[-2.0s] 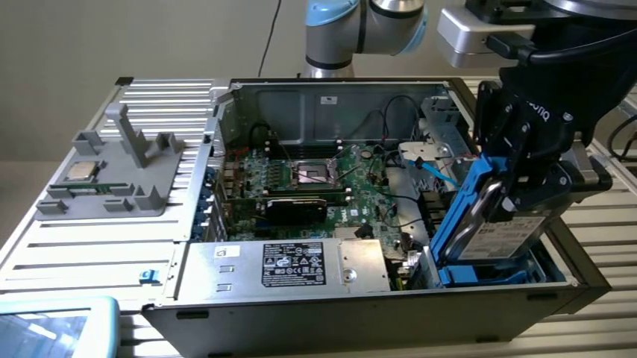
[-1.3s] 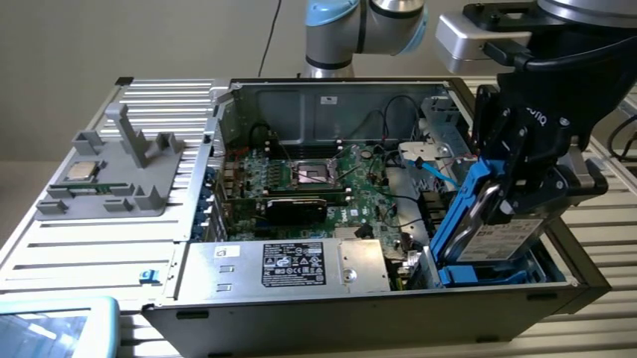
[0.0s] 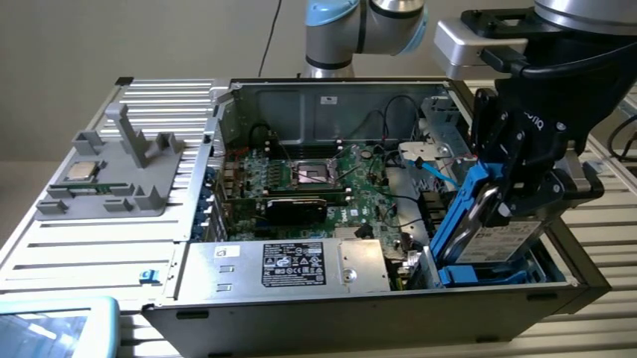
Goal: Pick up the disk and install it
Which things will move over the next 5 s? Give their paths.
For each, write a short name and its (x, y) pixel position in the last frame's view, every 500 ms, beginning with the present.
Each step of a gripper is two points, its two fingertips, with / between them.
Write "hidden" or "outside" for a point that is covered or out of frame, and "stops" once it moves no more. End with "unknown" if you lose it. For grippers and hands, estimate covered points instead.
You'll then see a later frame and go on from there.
hard disk in blue caddy: (491, 226) (473, 261) (466, 275) stops
gripper: (481, 198)/(494, 220) (481, 197)/(495, 221) (479, 192)/(498, 225) (479, 192)/(499, 225) (479, 192)/(499, 225) (479, 191)/(499, 225) (479, 188)/(502, 227) (488, 186)/(512, 224) (501, 183)/(526, 221) (511, 181)/(537, 217) (517, 177)/(543, 213)

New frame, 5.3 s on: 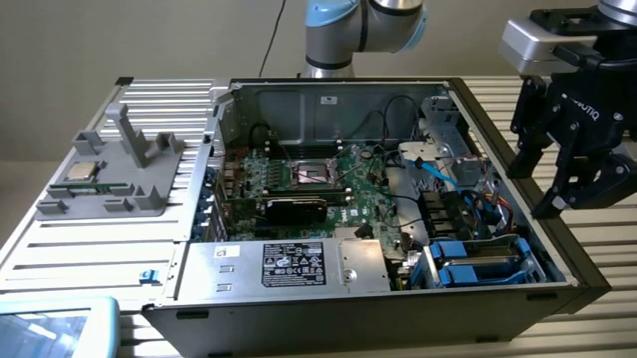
gripper: (519, 177)/(545, 212) (517, 174)/(538, 210) (515, 175)/(533, 211) (514, 179)/(529, 215) (512, 182)/(524, 217) (511, 183)/(520, 218) (507, 183)/(515, 217) (507, 185)/(511, 218) (500, 186)/(503, 219) (498, 187)/(499, 219) (495, 188)/(495, 220)

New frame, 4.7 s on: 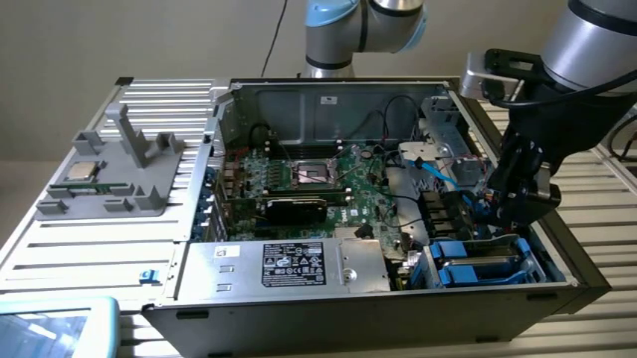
gripper: (497, 188)/(497, 220) (495, 188)/(494, 220) (495, 190)/(492, 221) (494, 190)/(491, 221) (493, 189)/(490, 220) (494, 189)/(489, 220) (495, 190)/(488, 220) (494, 193)/(488, 217) (492, 197)/(489, 213) (491, 193)/(488, 208) (495, 189)/(492, 204)

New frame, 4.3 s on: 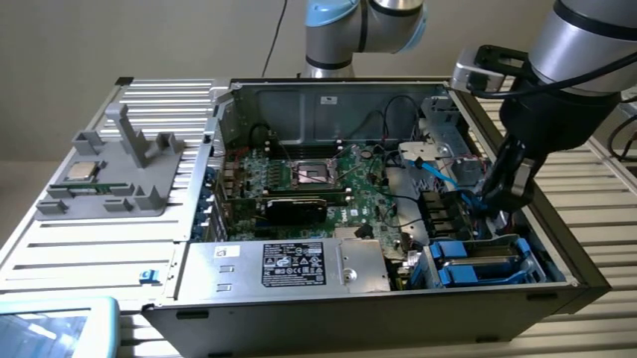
gripper: (491, 195)/(488, 210) (493, 191)/(490, 206) (496, 189)/(493, 204) (494, 193)/(491, 208) (493, 196)/(490, 211) (495, 201)/(492, 216) (494, 206)/(492, 221) (493, 207)/(491, 222) stops

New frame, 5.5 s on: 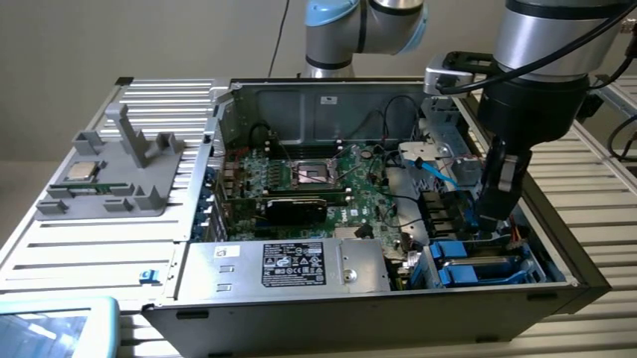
gripper: (488, 206)/(485, 223) (487, 198)/(483, 221) (490, 192)/(486, 214) (499, 179)/(495, 202) (505, 169)/(502, 192) (511, 169)/(508, 193) (513, 172)/(510, 196) (514, 174)/(511, 198) stops

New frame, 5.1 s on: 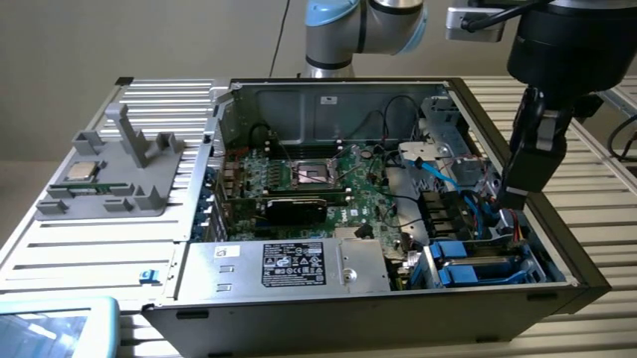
gripper: (513, 179)/(510, 204) (510, 181)/(507, 207) (507, 181)/(507, 208) (510, 190)/(510, 218) (507, 197)/(507, 226) (504, 197)/(508, 226) (502, 196)/(509, 225) (500, 196)/(509, 226) (499, 198)/(510, 229) (499, 204)/(509, 235) (498, 207)/(508, 240)

